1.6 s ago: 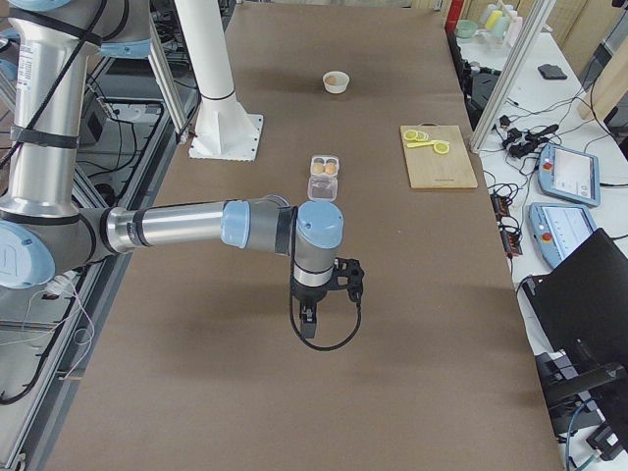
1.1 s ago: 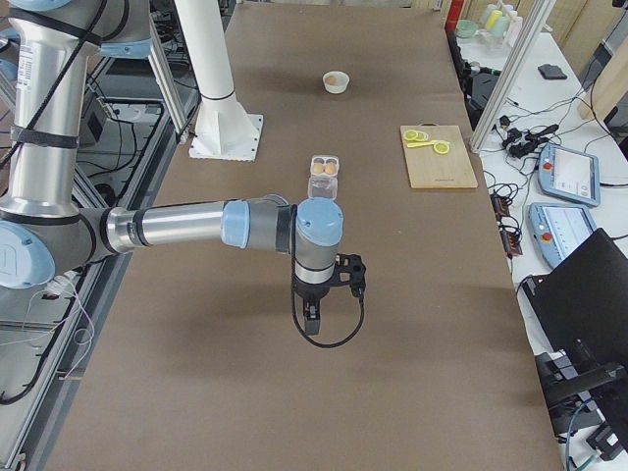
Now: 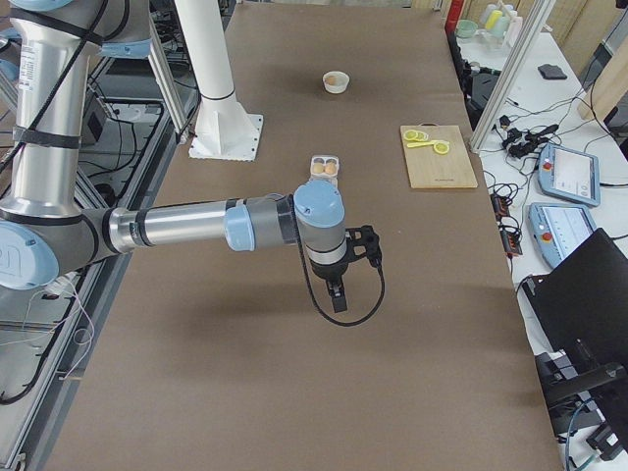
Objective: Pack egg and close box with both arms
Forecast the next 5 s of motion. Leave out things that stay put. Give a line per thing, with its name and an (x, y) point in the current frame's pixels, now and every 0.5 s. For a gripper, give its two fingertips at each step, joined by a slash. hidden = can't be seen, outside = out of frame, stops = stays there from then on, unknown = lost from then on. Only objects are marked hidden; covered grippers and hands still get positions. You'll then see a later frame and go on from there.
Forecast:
robot's left gripper: outside outside (368, 12)/(362, 16) (355, 36)/(353, 40) (340, 62)/(340, 69) (337, 70)/(337, 77) (333, 73)/(333, 80) stops
robot's right gripper: (331, 275)/(340, 308) (338, 259)/(342, 291) (347, 236)/(346, 266) (346, 217)/(342, 244) (343, 210)/(336, 235) stops

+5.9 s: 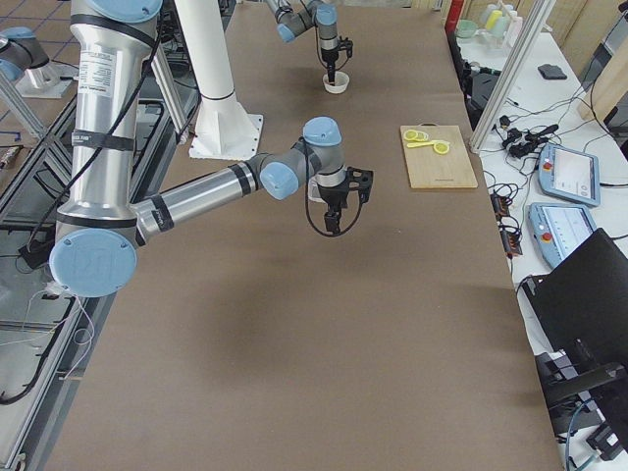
brown egg: (331, 80) (331, 80) (331, 80) (331, 79) (332, 78) (332, 88) (332, 99) (332, 111) hidden hidden hidden
robot's left gripper: (331, 79)/(331, 88) (330, 81)/(329, 89) (330, 82)/(330, 88) (330, 82)/(330, 87) (331, 76)/(331, 81) (336, 85)/(335, 89) (334, 107)/(331, 109) (331, 115)/(325, 116) (334, 131)/(326, 130) (329, 143)/(320, 143) (332, 149)/(322, 150)

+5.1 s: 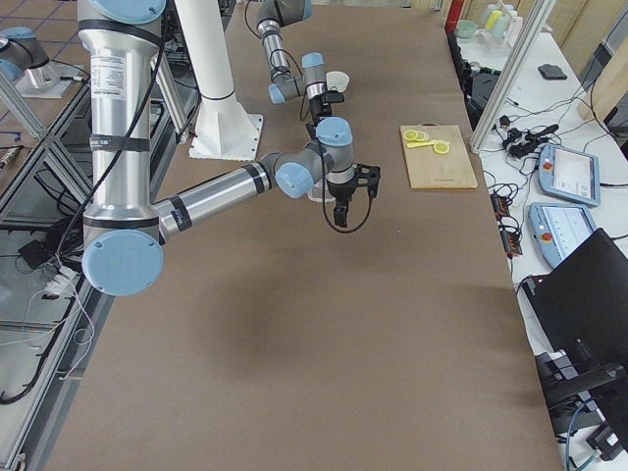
robot's left gripper: (332, 150)/(322, 151) (332, 151)/(323, 152) (327, 153)/(317, 154) (322, 156)/(312, 157) (322, 156)/(312, 157) (323, 155)/(310, 157) (325, 150)/(307, 153) (325, 150)/(308, 152) (325, 151)/(308, 153) (325, 152)/(309, 155) (326, 150)/(319, 151)
robot's right gripper: (348, 202)/(344, 226) (345, 200)/(341, 223) (342, 198)/(336, 222) (338, 197)/(332, 220) (338, 194)/(331, 217) stops

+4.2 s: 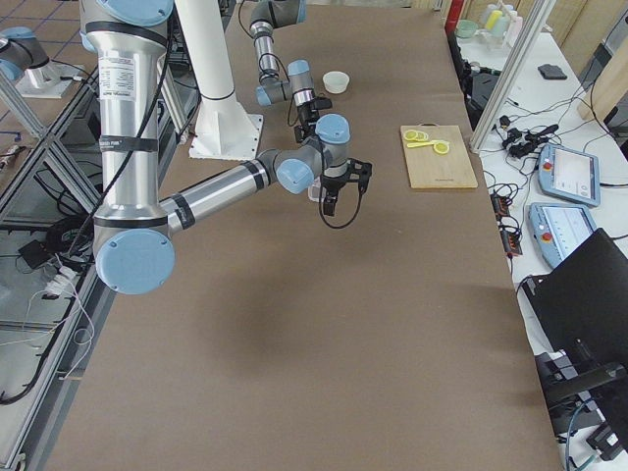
robot's left gripper: (325, 151)/(308, 154) (325, 151)/(310, 154) (329, 147)/(329, 147) (329, 148)/(329, 148) (324, 153)/(324, 153) stops
robot's right gripper: (337, 191)/(331, 215) (336, 191)/(330, 214) (337, 188)/(331, 212) (337, 186)/(332, 211) (338, 188)/(332, 214) (335, 187)/(328, 212) (333, 188)/(327, 213) (330, 192)/(326, 213) (326, 194)/(322, 211) (322, 195)/(320, 206) (321, 197)/(319, 205)

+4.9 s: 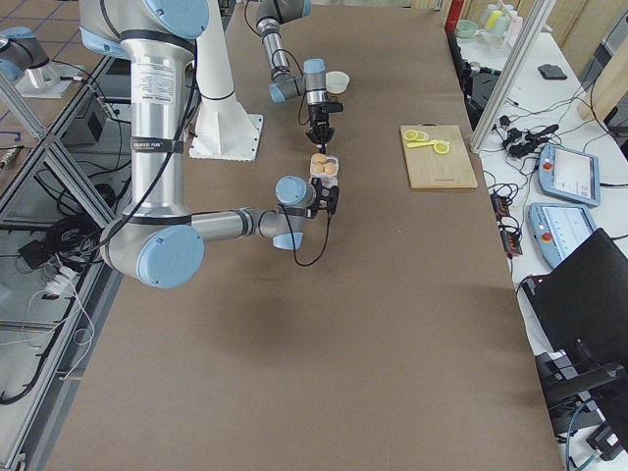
robot's right gripper: (321, 197)/(319, 205) (319, 200)/(319, 200) (319, 199)/(319, 199) (323, 195)/(323, 195) (324, 189)/(324, 189) (325, 186)/(325, 186) (325, 181)/(325, 182) (325, 178)/(325, 178) (326, 176)/(326, 176) (327, 171)/(327, 172) (330, 168)/(330, 168)

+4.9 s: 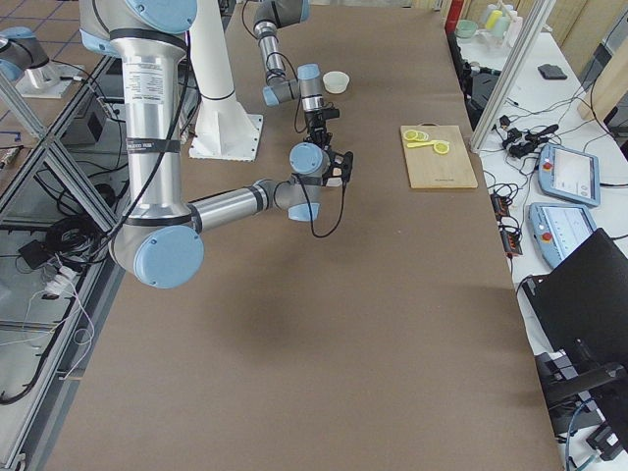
robot's right gripper: (330, 168)/(330, 168) (330, 166)/(330, 166) (330, 163)/(330, 164) (331, 162)/(331, 163) (333, 158)/(333, 159) (335, 151)/(334, 155) (336, 144)/(335, 153) (336, 142)/(335, 150) (334, 142)/(333, 150) (336, 137)/(335, 146) (335, 132)/(334, 141)

